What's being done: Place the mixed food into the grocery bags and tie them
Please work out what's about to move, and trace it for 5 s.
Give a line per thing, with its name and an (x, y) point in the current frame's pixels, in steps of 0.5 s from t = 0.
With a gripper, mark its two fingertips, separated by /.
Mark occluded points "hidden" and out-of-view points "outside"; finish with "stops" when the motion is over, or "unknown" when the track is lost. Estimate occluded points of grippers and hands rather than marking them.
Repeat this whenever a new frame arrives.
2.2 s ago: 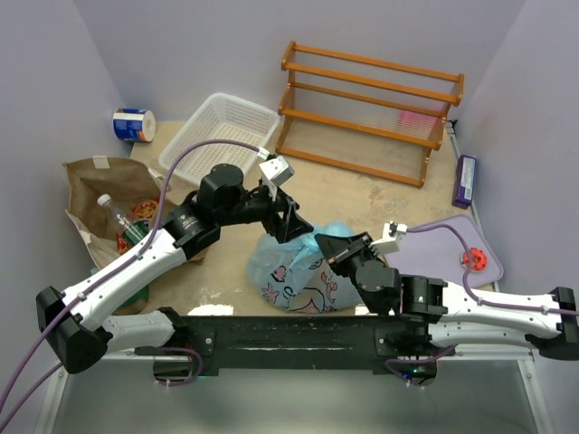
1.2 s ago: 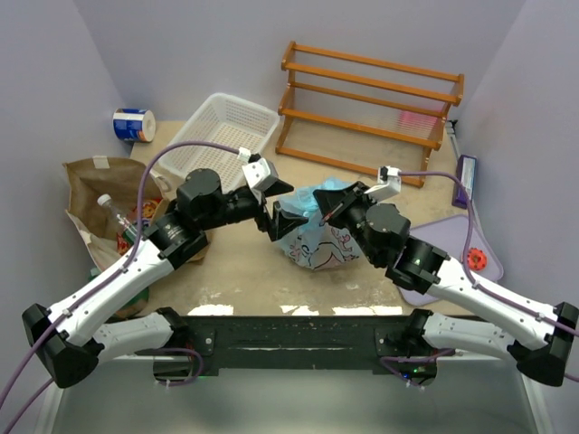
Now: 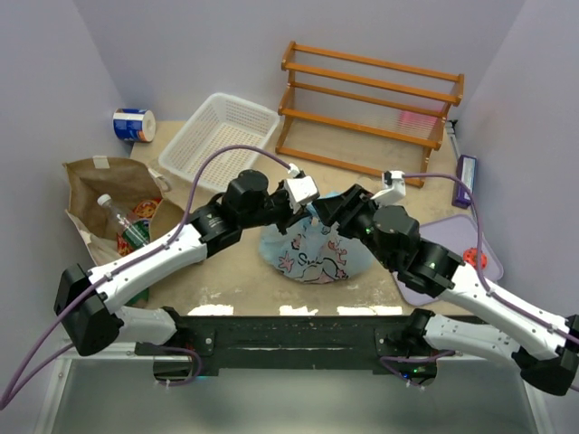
robot's left gripper: (312, 212)/(312, 212) (307, 215)/(307, 215) (309, 218)/(309, 218) (307, 217)/(307, 217) (308, 224)/(308, 224) (310, 221)/(311, 229) (311, 213)/(313, 220) (311, 215)/(311, 215) (313, 222)/(313, 222) (314, 224)/(314, 224) (318, 231)/(318, 231)
robot's right gripper: (315, 200)/(330, 207) (322, 219)/(335, 223) (319, 218)/(328, 219) (320, 224)/(320, 225) (316, 217)/(316, 217) (316, 216)/(316, 216) (316, 218)/(316, 218) (318, 220)/(325, 221) (313, 207)/(324, 218) (308, 212)/(320, 228) (312, 215)/(321, 226)

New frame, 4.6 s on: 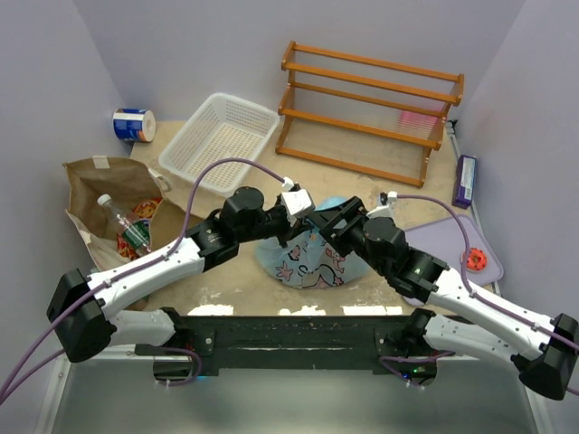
light blue plastic bag: (312, 246) (313, 248) (314, 249) (313, 248) (317, 254) (311, 257) (307, 259) stops
robot's left gripper: (314, 224)/(314, 224) (319, 233)/(319, 233) (317, 230)/(322, 248) (281, 188)/(299, 205) (302, 240)/(311, 252) (286, 214)/(295, 230) (299, 221)/(303, 235) (304, 224)/(305, 235) (307, 233)/(307, 233) (307, 234)/(307, 234) (307, 225)/(307, 225)
robot's right gripper: (309, 213)/(321, 229) (313, 215)/(320, 225) (315, 222)/(316, 223) (317, 220)/(317, 220) (313, 219)/(313, 219) (305, 224)/(305, 224) (305, 227)/(305, 227) (305, 228)/(305, 228) (306, 228)/(306, 228) (313, 230)/(317, 229) (316, 247)/(326, 239)

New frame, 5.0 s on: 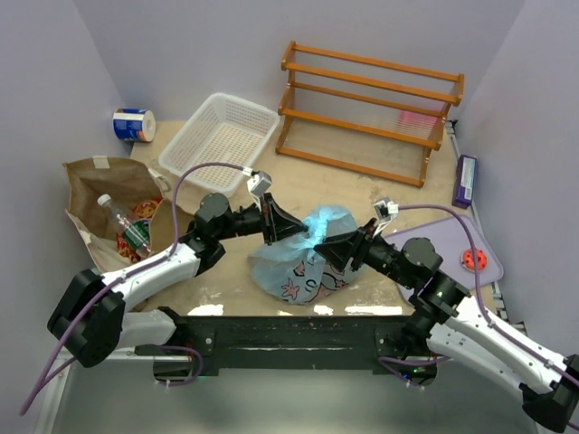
robot's left gripper: (307, 226)/(307, 226) (306, 220)/(306, 220) (305, 220)/(305, 220) (293, 213)/(293, 213) (285, 210)/(285, 210) (275, 206)/(275, 206) (260, 203)/(260, 203) (251, 200)/(251, 200) (261, 210)/(261, 210) (256, 203)/(265, 213) (261, 207)/(270, 219)
robot's right gripper: (315, 246)/(325, 238) (305, 256)/(316, 246) (309, 244)/(312, 242) (325, 234)/(326, 234) (334, 234)/(335, 234) (344, 234)/(344, 234) (349, 236)/(349, 236) (359, 243)/(359, 243) (332, 245)/(335, 244) (319, 246)/(340, 238) (315, 247)/(330, 239)

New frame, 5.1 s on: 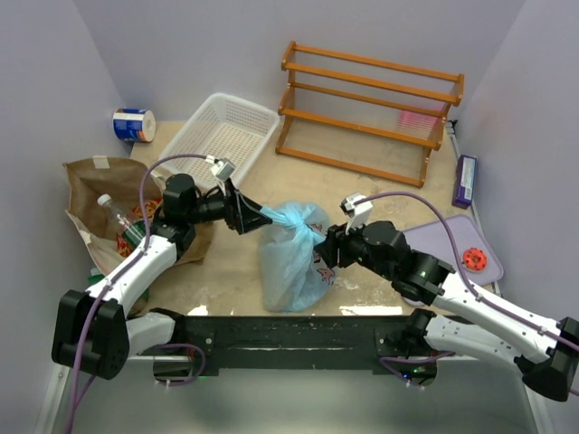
light blue plastic bag: (297, 256) (297, 256) (300, 250) (304, 243) (303, 244) (302, 245) stops
robot's left gripper: (263, 208)/(272, 219) (273, 215)/(276, 219) (276, 210)/(276, 210) (270, 206)/(270, 206) (258, 209)/(258, 209) (250, 212)/(250, 212) (247, 212)/(247, 212) (246, 212)/(246, 212) (230, 159)/(254, 172) (150, 169)/(188, 169) (136, 215)/(174, 208)
robot's right gripper: (315, 247)/(328, 239) (318, 245)/(325, 241) (326, 230)/(326, 230) (340, 215)/(340, 215) (345, 218)/(345, 218) (349, 223)/(349, 223) (349, 225)/(350, 225) (348, 226)/(348, 226) (328, 208)/(354, 198) (285, 231)/(311, 214) (287, 235)/(314, 218)

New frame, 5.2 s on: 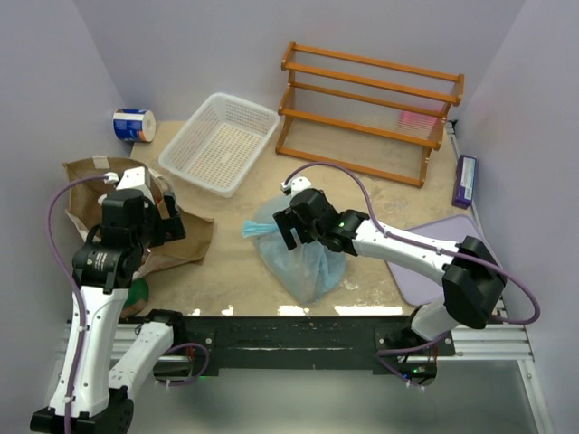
light blue plastic bag: (299, 248) (299, 245) (313, 238) (334, 212) (327, 177) (273, 179) (282, 180) (264, 188) (248, 207) (241, 214) (235, 213)
brown paper bag: (133, 217) (137, 221) (164, 234) (211, 240) (236, 231) (237, 230) (238, 229) (236, 230) (237, 232) (236, 231) (234, 227)
clear bottle with green label: (125, 223) (131, 228) (169, 241) (224, 247) (247, 239) (241, 241) (241, 240) (239, 242) hidden hidden hidden
red snack packet: hidden hidden (183, 242) (228, 245) (249, 236) (243, 237) (244, 236) (241, 238) hidden hidden hidden
robot's left gripper: (143, 229)/(180, 222) (187, 241)/(188, 240) (245, 241)/(245, 241) (294, 232)/(297, 233) (275, 181)/(298, 191) (203, 182)/(238, 190) (173, 205)/(210, 209) (154, 220)/(193, 215) (181, 229)/(213, 221) (195, 232)/(203, 230) (192, 235)/(192, 235)
robot's right gripper: (288, 235)/(315, 220) (302, 227)/(304, 226) (315, 217)/(317, 216) (348, 186)/(350, 185) (327, 157)/(329, 156) (287, 153)/(288, 152) (301, 156)/(302, 154) (264, 167)/(264, 165) (244, 202)/(244, 200) (244, 211)/(245, 209) (225, 219)/(226, 218)

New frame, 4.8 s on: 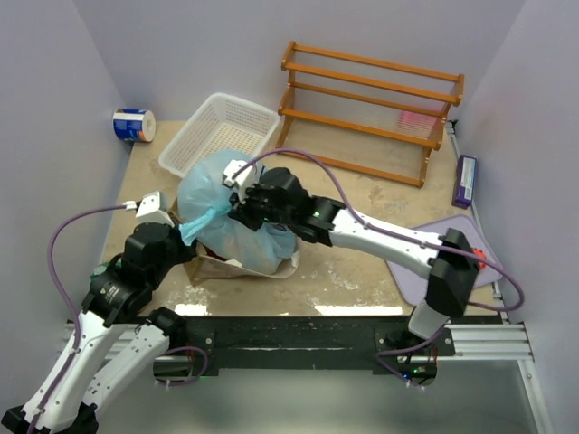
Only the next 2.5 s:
robot's left gripper: (196, 235)/(196, 235) (192, 232)/(192, 232) (177, 213)/(201, 211) (166, 172)/(205, 175) (138, 142)/(173, 137) (138, 158)/(173, 154)
robot's right gripper: (231, 213)/(231, 212) (231, 221)/(232, 220) (224, 237)/(243, 216) (242, 180)/(267, 158) (346, 148)/(376, 149) (390, 150)/(425, 154)

